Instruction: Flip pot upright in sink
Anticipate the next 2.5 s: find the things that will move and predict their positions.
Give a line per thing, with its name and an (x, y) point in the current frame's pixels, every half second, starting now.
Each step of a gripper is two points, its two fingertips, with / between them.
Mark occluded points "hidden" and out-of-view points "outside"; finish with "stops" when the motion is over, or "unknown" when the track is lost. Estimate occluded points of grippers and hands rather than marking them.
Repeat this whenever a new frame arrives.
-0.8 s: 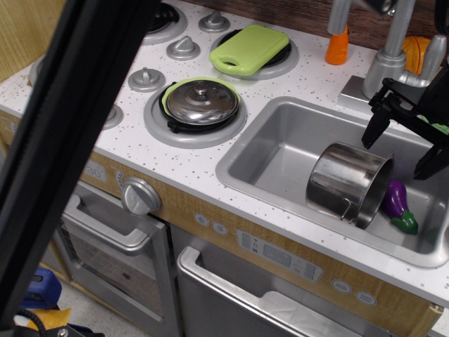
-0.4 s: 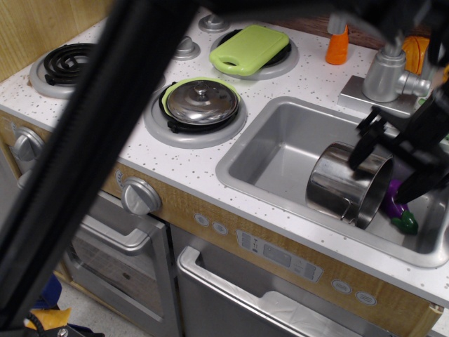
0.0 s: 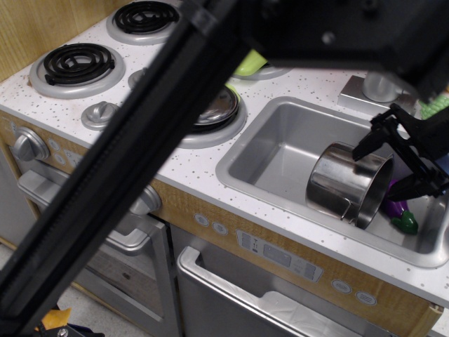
silver metal pot: (349, 185) (347, 183) (344, 181) (346, 180) (373, 187) (347, 181)
black robot gripper: (354, 157)/(388, 197) (337, 159)/(366, 189) (320, 160)/(343, 182) (307, 165)/(324, 178) (324, 172)/(340, 179) (318, 163)/(339, 173)

